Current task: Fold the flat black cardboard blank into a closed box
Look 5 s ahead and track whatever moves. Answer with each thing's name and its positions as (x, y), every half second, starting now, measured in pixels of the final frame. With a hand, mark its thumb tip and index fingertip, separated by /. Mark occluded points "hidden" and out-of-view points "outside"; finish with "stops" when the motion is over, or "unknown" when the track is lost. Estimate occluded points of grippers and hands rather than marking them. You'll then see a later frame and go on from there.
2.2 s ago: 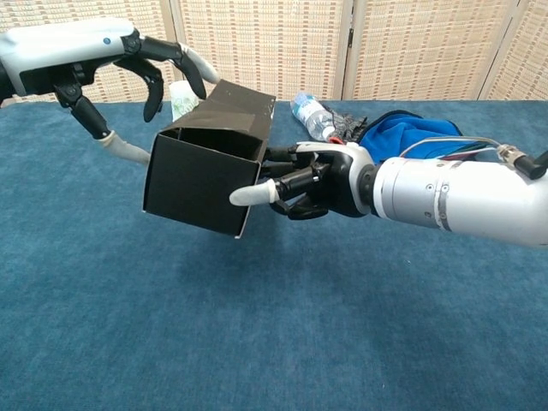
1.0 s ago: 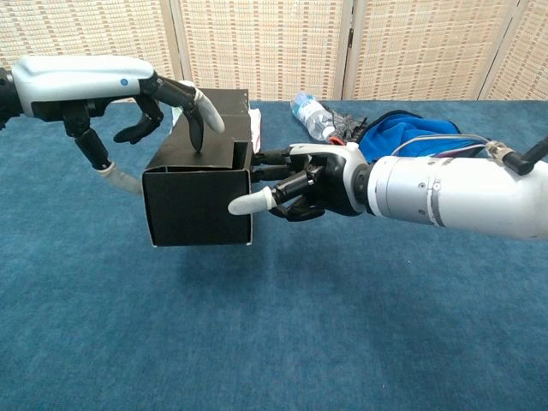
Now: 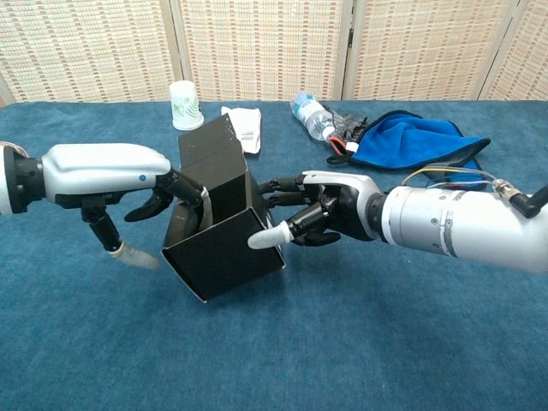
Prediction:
black cardboard box: (221, 215) (223, 221) (230, 205) (230, 190) (241, 198) (253, 210) (248, 209) (245, 212) stops
left robot hand: (158, 265)/(205, 233) (167, 274)/(204, 237) (150, 248)/(202, 206) (110, 211)/(170, 134) (87, 207)/(138, 122) (84, 231)/(129, 146) (83, 246)/(126, 156) (116, 270)/(158, 180) (156, 279)/(192, 195) (185, 279)/(210, 201) (198, 283)/(212, 205)
right robot hand: (249, 243)/(256, 188) (252, 241)/(255, 188) (260, 225)/(263, 174) (256, 219)/(265, 165) (265, 247)/(271, 176) (282, 269)/(285, 191) (279, 268)/(284, 191) (323, 231)/(321, 153) (359, 149)/(356, 75) (372, 144)/(368, 70) (384, 145)/(380, 73)

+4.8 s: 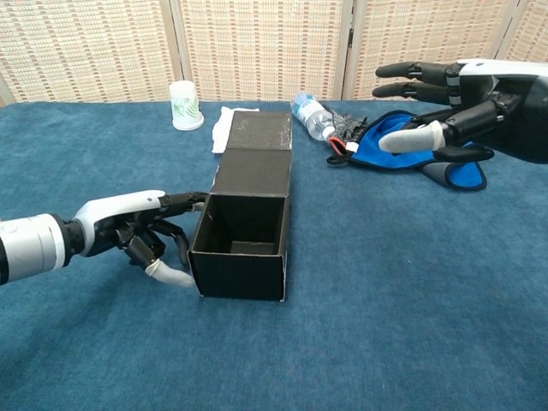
black cardboard box: (245, 212) (245, 212) (243, 203) (236, 186) (224, 171) (219, 171) (210, 153) (207, 207) (202, 221) (200, 226) (197, 230)
left robot hand: (195, 283)/(211, 205) (201, 283)/(213, 206) (201, 273)/(210, 199) (194, 257)/(200, 184) (180, 245)/(186, 169) (172, 252)/(182, 176) (168, 257)/(180, 182) (168, 256)/(180, 183) (168, 261)/(179, 186) stops
right robot hand: (380, 144)/(376, 72) (390, 146)/(386, 74) (387, 133)/(389, 77) (358, 122)/(363, 100) (290, 117)/(296, 135) (244, 108)/(255, 124) (228, 115)/(238, 95) (235, 152)/(222, 96) (250, 193)/(219, 119) (252, 218)/(212, 132) (220, 217)/(181, 132)

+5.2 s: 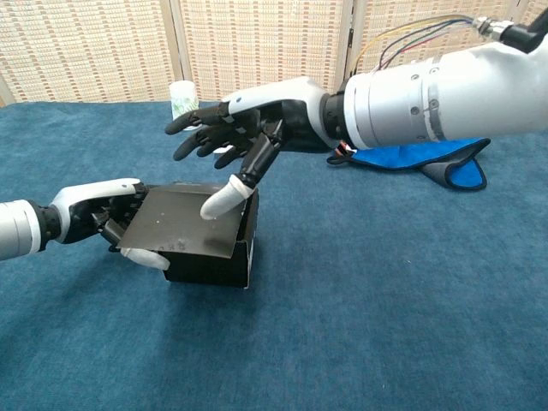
black cardboard box: (196, 233) (202, 251) (200, 243) (200, 245) (198, 239) (197, 238) (196, 244) (196, 239) (197, 238) (204, 239) (204, 241)
left robot hand: (168, 265)/(180, 191) (168, 265)/(181, 193) (165, 265)/(177, 193) (164, 265)/(174, 195) (153, 269)/(168, 199) (129, 278)/(161, 207) (88, 283)/(137, 214) (61, 279)/(112, 207) (56, 268)/(105, 196) (52, 239)/(94, 163) outside
right robot hand: (202, 214)/(165, 131) (204, 238)/(161, 156) (211, 247)/(162, 161) (218, 264)/(171, 182) (216, 258)/(176, 179) (216, 259)/(176, 185) (219, 266)/(176, 201) (221, 263)/(179, 206) (223, 255)/(178, 189) (281, 213)/(225, 110) (466, 149)/(439, 81)

